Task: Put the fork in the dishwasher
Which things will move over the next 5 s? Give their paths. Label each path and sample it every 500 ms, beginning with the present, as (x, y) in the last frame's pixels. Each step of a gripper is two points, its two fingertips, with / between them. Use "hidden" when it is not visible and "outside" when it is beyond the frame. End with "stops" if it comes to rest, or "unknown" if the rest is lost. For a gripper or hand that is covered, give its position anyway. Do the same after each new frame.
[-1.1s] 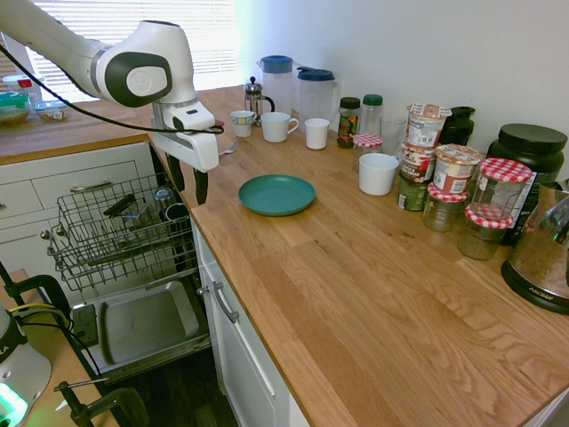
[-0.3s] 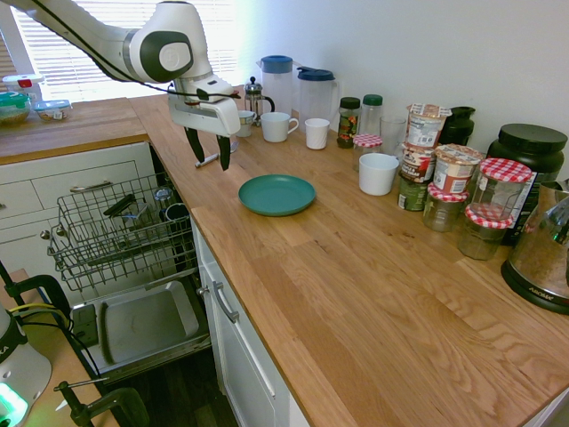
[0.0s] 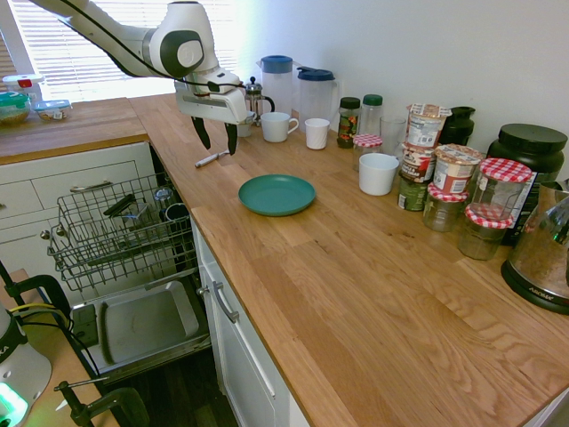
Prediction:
silver fork: (217, 156) (217, 156) (217, 156) (217, 156) (217, 156) (217, 156) (220, 154) (228, 146) (201, 137) (159, 153) (128, 173)
gripper: (233, 153)/(210, 147) (231, 146)/(210, 140) (229, 153)/(209, 149) (228, 156)/(209, 152) (228, 157)/(210, 153) (223, 157)/(212, 155) (222, 156)/(219, 155) (229, 146)/(228, 145) (196, 130)/(195, 130) (166, 150)/(165, 149) (122, 168)/(122, 168)

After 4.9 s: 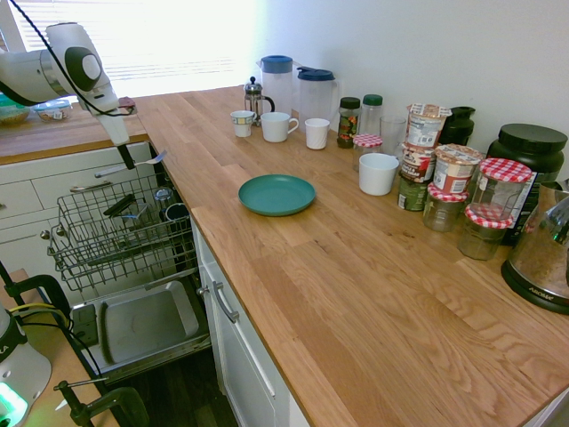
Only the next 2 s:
silver fork: (131, 165) (121, 193) (112, 220) (119, 232) (130, 242)
gripper: (133, 164)/(133, 163) (107, 197)/(107, 196) (109, 222)/(108, 221) (123, 240)/(123, 239) (128, 240)/(128, 239)

